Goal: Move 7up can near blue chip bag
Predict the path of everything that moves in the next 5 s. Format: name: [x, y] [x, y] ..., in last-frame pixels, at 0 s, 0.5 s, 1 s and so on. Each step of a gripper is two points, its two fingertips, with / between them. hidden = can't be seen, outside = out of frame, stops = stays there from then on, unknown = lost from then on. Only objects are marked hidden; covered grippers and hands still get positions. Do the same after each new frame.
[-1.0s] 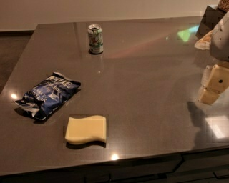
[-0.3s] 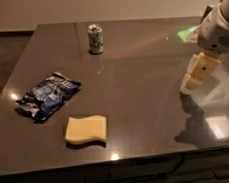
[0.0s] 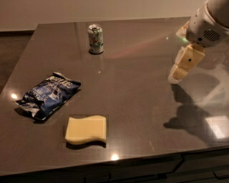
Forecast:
7up can: [96, 39] [96, 39] [96, 39] [96, 39] [96, 39] [96, 39] [96, 39] [96, 39] [95, 39] [93, 38] [90, 41]
robot gripper: [171, 81]/[177, 34] [149, 67]/[160, 27] [130, 57]/[145, 23] [114, 49]/[132, 20] [104, 45]/[122, 19] [96, 43]/[114, 19] [87, 42]/[106, 20] [86, 43]/[103, 23] [90, 40]/[98, 32] [88, 40]/[96, 32] [86, 43]/[94, 35]

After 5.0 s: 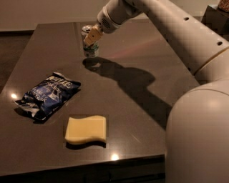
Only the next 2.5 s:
7up can: [90, 41] [84, 50] [79, 57] [77, 61] [78, 62] [79, 63]
robot gripper: [86, 43]/[94, 35] [81, 52]/[88, 43] [76, 60]/[83, 50] [74, 64]/[81, 53] [73, 67]/[84, 48] [72, 71]/[86, 44]

